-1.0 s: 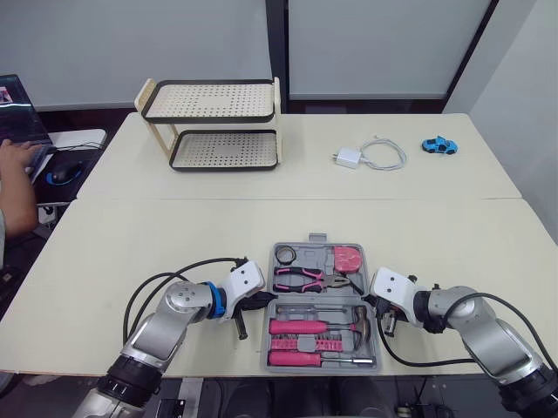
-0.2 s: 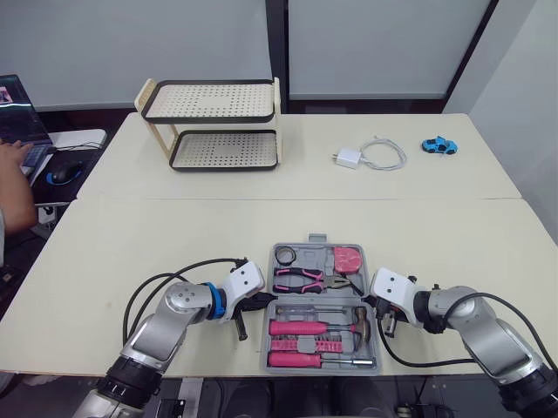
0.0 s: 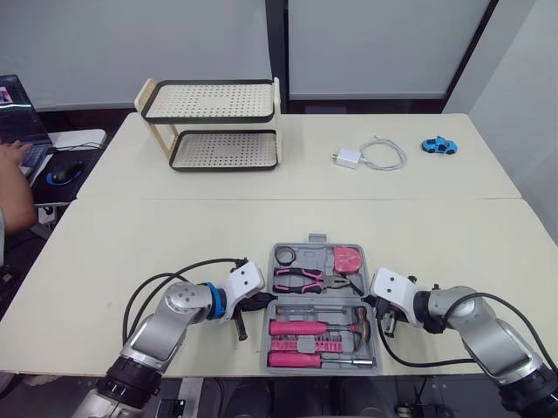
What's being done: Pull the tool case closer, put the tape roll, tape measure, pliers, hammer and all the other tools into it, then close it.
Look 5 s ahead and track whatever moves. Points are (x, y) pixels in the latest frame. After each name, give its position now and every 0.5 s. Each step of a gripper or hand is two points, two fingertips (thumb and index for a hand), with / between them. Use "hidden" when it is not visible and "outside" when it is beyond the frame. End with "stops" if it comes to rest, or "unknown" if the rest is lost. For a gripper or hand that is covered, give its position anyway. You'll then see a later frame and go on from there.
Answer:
left gripper: (277, 296)/(276, 298) (266, 295)/(265, 297) (288, 328)/(287, 331) (297, 335)/(296, 338) (307, 342)/(306, 345) (309, 343)/(308, 346) (308, 343)/(307, 346) (308, 344)/(307, 346) (307, 344)/(306, 347) stops
right gripper: (362, 299)/(364, 297) (395, 298)/(397, 296) (399, 291)/(401, 288) (396, 289)/(398, 286) (393, 288)/(395, 286) (380, 275)/(387, 268) (365, 268)/(371, 264) (349, 262)/(355, 262) (337, 257)/(343, 259) (331, 254)/(339, 256) (329, 248)/(346, 248)
human hand: (0, 150)/(2, 139) (0, 151)/(2, 141) (12, 153)/(21, 142) (38, 158)/(58, 147) (49, 164)/(71, 154) (11, 158)/(22, 142) (3, 154)/(11, 137) (1, 150)/(9, 134) (0, 153)/(6, 140) (0, 163)/(3, 154) (0, 163)/(4, 153)

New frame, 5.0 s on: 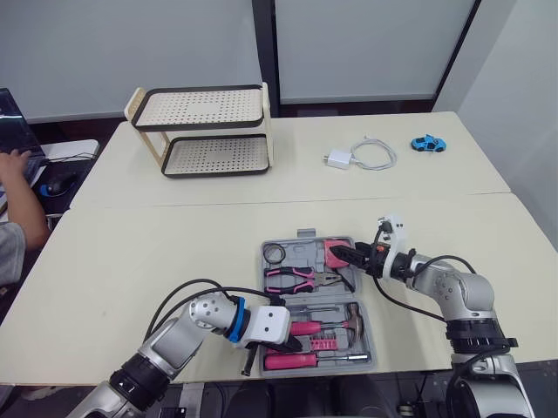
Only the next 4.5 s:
grey tool case: (313, 306) (312, 306) (312, 306) (312, 307) (317, 316) (321, 335) (321, 335) (321, 335) (324, 333) (324, 330)
left gripper: (303, 346)/(302, 348) (302, 346)/(301, 348) (302, 346)/(301, 348) (275, 330)/(274, 333) (227, 317)/(226, 321) (222, 306)/(221, 309) (231, 324)/(230, 328) (263, 325)/(262, 328) (269, 320)/(268, 323) (270, 314)/(269, 318)
right gripper: (330, 248)/(346, 248) (328, 247)/(345, 241) (325, 259)/(347, 242) (325, 265)/(344, 239) (342, 296)/(350, 260) (389, 359)/(386, 308) (400, 331)/(402, 308) (383, 324)/(384, 321) (378, 320)/(378, 317) (378, 320)/(378, 317)
human hand: (0, 163)/(4, 153) (0, 159)/(4, 147) (0, 157)/(4, 145) (0, 153)/(3, 141) (1, 151)/(7, 137) (6, 151)/(12, 133) (2, 152)/(9, 132) stops

